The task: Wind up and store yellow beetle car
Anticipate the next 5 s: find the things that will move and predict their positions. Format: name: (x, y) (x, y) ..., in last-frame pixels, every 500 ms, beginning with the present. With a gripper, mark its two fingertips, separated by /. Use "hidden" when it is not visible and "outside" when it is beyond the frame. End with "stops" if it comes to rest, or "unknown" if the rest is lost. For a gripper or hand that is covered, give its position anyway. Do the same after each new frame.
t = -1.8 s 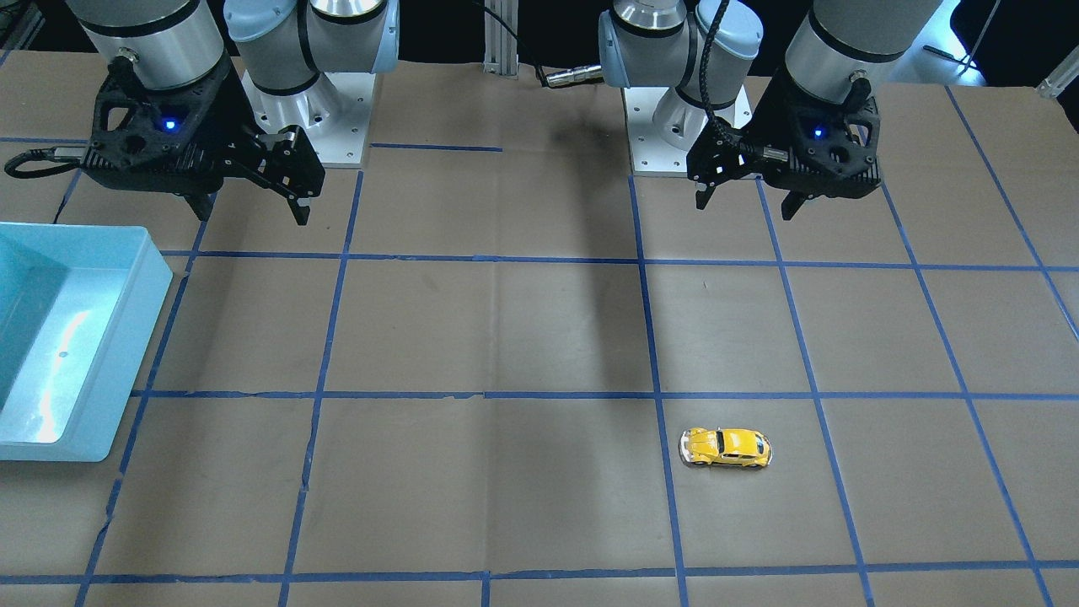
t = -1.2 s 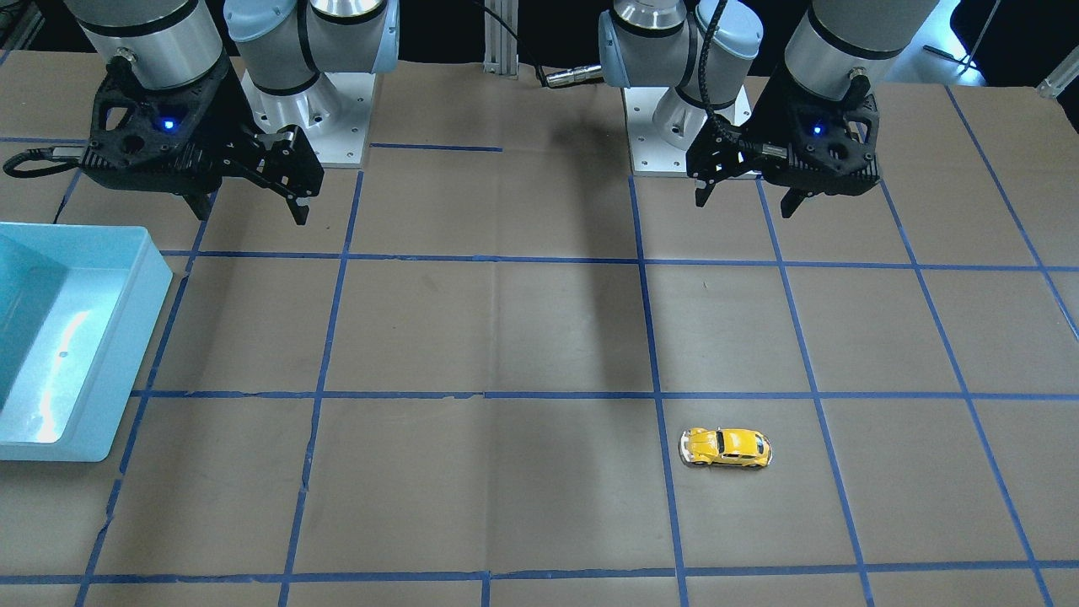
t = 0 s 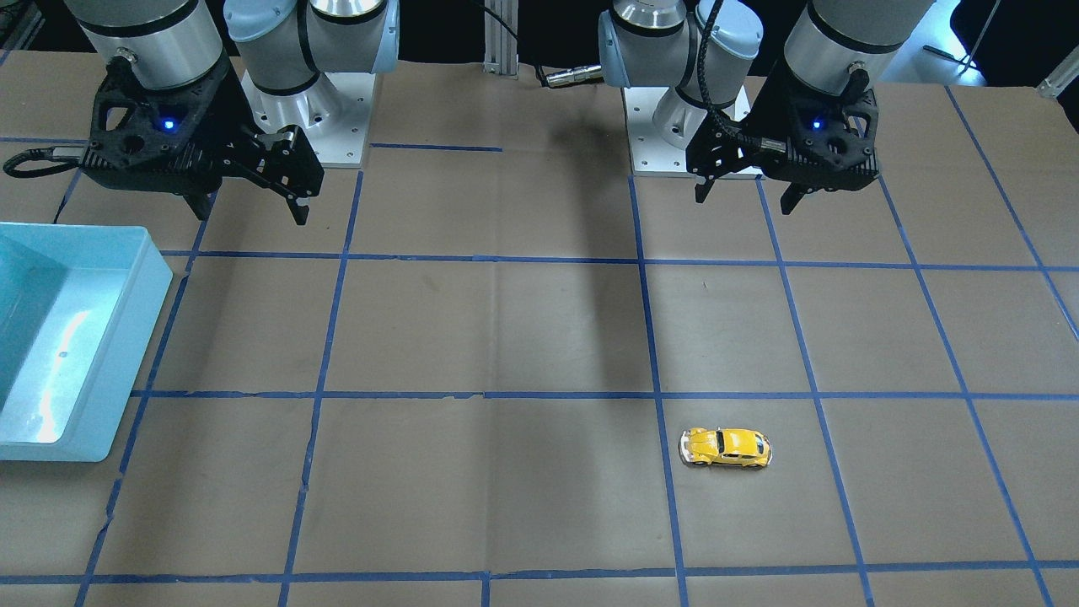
robot's left gripper: (778, 208)/(701, 198) (779, 208)/(701, 197) (778, 208)/(701, 197) (779, 206)/(701, 196) (780, 210)/(702, 200) (792, 227)/(714, 219) (793, 317)/(716, 308) (819, 361)/(741, 342) (771, 344)/(700, 321) (757, 339)/(687, 312) (749, 325)/(681, 299)

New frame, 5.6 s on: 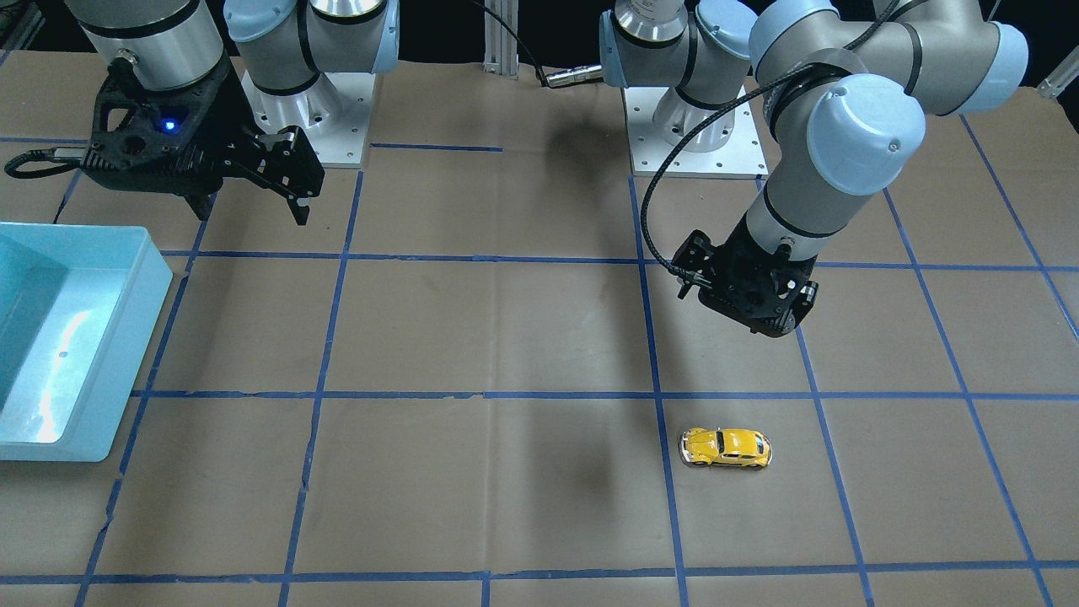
robot's left gripper: (749, 329)/(686, 293) (759, 357)/(717, 300) (784, 401)/(757, 338) (756, 456)/(741, 392) (745, 455)/(733, 393) (743, 460)/(731, 399) (752, 470)/(737, 410) (749, 469)/(735, 409) (746, 463)/(735, 418) (744, 456)/(737, 426) (746, 456)/(739, 426)

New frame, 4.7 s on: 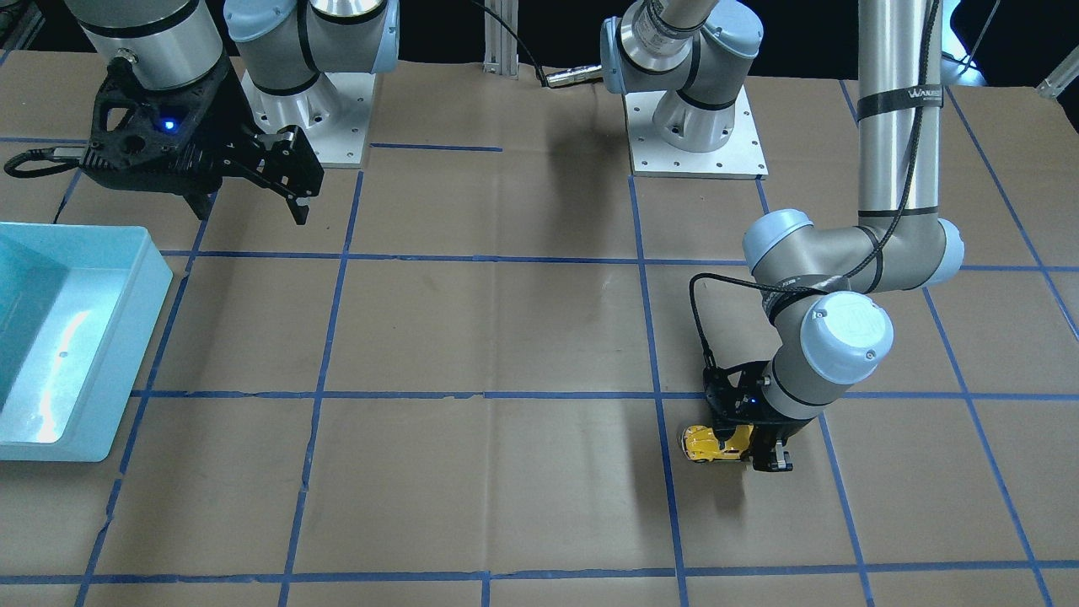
yellow beetle toy car: (725, 442) (731, 442) (739, 442) (752, 442) (769, 440) (780, 440) (792, 439) (775, 439) (746, 441) (704, 443) (617, 447)
robot's left gripper: (745, 456)/(738, 426) (747, 456)/(740, 426) (763, 455)/(755, 426) (772, 455)/(764, 426) (789, 454)/(781, 425) (798, 453)/(790, 424) (814, 452)/(805, 423) (821, 451)/(811, 421) (848, 465)/(825, 406) (874, 433)/(843, 372) (857, 392)/(805, 336)

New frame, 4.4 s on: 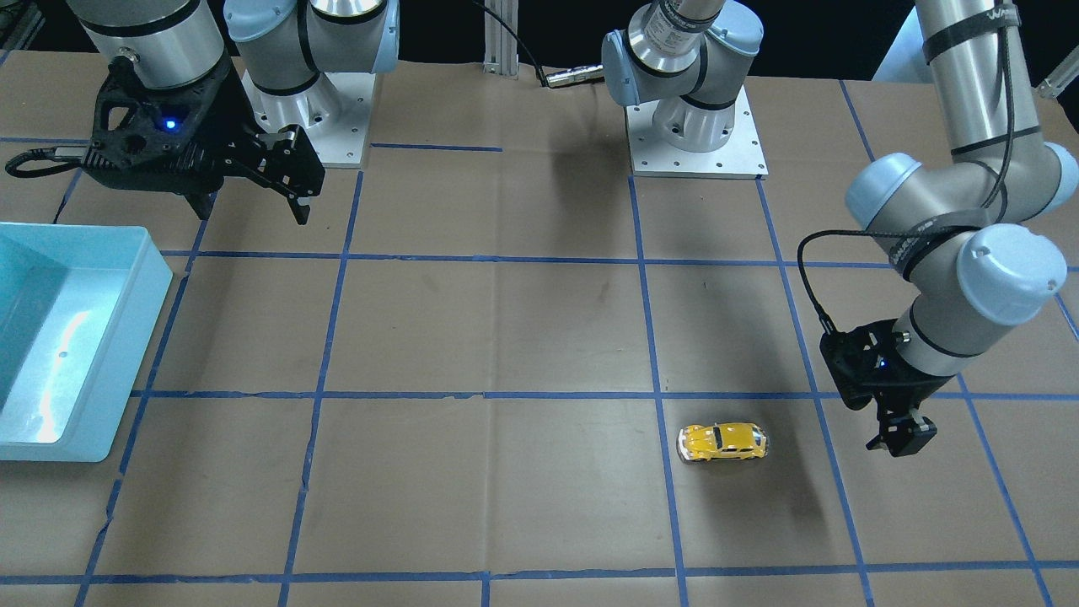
yellow beetle toy car: (723, 442) (637, 446) (550, 450) (470, 454) (410, 457) (384, 459) stops
robot's left gripper: (869, 445)/(840, 384) (870, 400)/(824, 341) (796, 366)/(730, 320) (764, 267)/(692, 236) (763, 159)/(692, 146) (805, 129)/(731, 135) (798, 128)/(724, 132) (803, 171)/(728, 174) (807, 202)/(729, 203) (800, 196)/(721, 196) (796, 193)/(717, 192)
robot's right gripper: (302, 218)/(212, 214) (303, 218)/(213, 213) (303, 218)/(214, 214) (303, 218)/(214, 214) (304, 219)/(214, 215) (304, 219)/(215, 215) (289, 217)/(197, 212) (299, 237)/(211, 233) (340, 282)/(259, 283) (360, 358)/(284, 388) (355, 387)/(304, 446)

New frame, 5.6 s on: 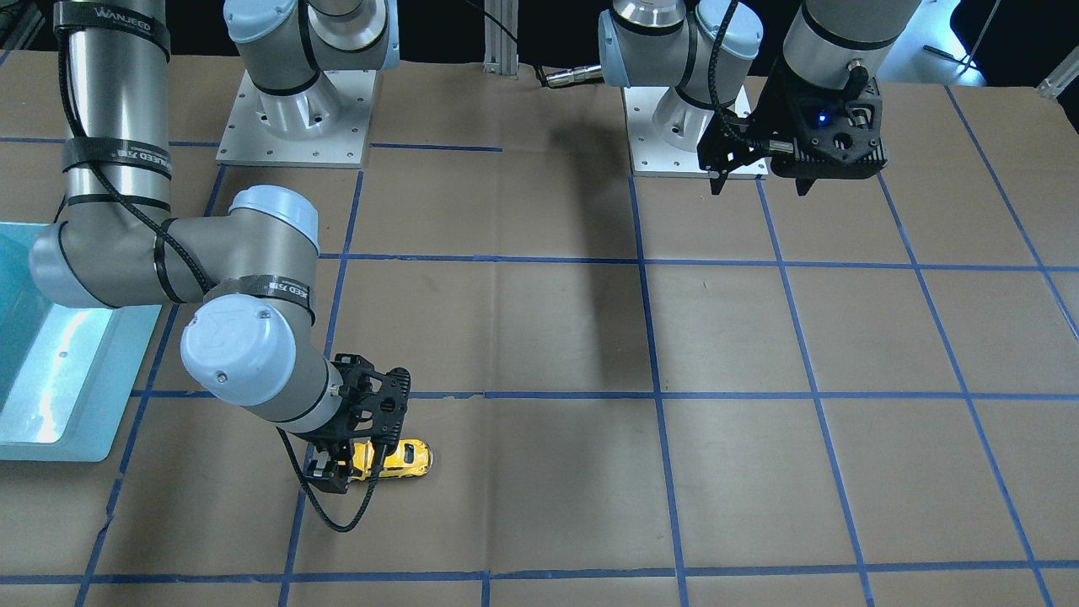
yellow beetle toy car: (381, 459) (381, 459) (381, 458) (370, 456) (328, 453) hidden hidden hidden hidden (3, 324) (25, 327)
robot's left gripper: (794, 190)/(716, 189) (794, 183)/(716, 182) (794, 182)/(716, 181) (791, 181)/(713, 180) (790, 181)/(712, 180) (790, 181)/(712, 180) (790, 181)/(712, 180) (790, 181)/(712, 180) (791, 179)/(713, 177) stops
robot's right gripper: (370, 402)/(353, 470) (369, 413)/(370, 479) (375, 425)/(379, 488) (381, 440)/(383, 472) (351, 440)/(347, 475) (215, 432)/(188, 467) (73, 399)/(34, 433) outside outside (3, 333)/outside (46, 324)/(13, 324)

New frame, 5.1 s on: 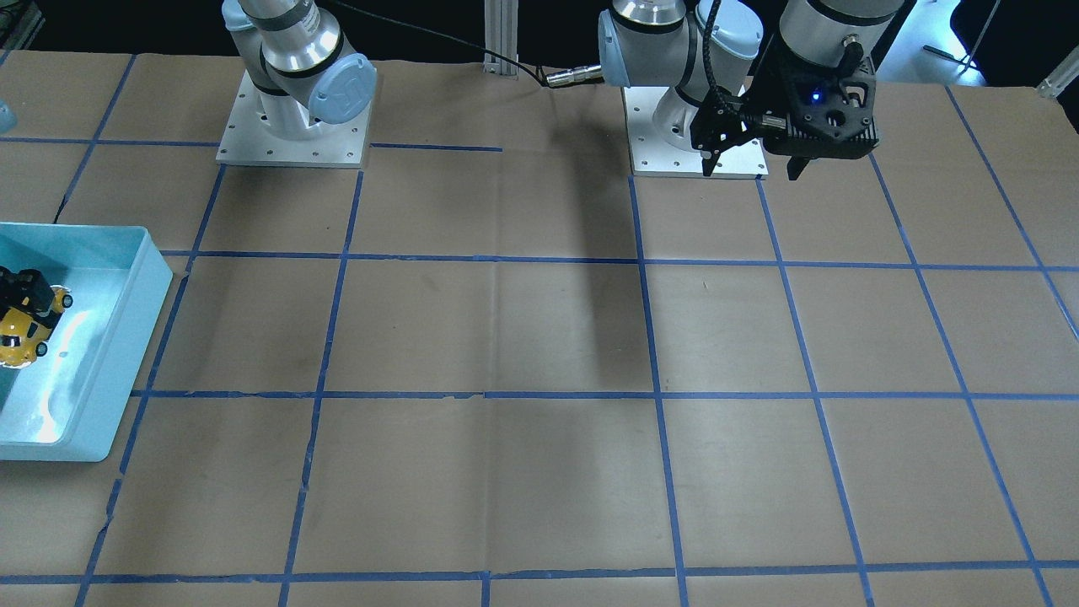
yellow beetle toy car: (29, 327) (44, 329) (59, 332) (74, 334) stops
robot's right gripper: (48, 325)/(16, 325) (64, 327)/(31, 329) (62, 322)/(16, 323) (43, 327)/outside outside outside (164, 267)/(66, 250) (305, 282)/(213, 264) (324, 286)/(233, 269) (334, 270)/(244, 257) (336, 263)/(244, 254)

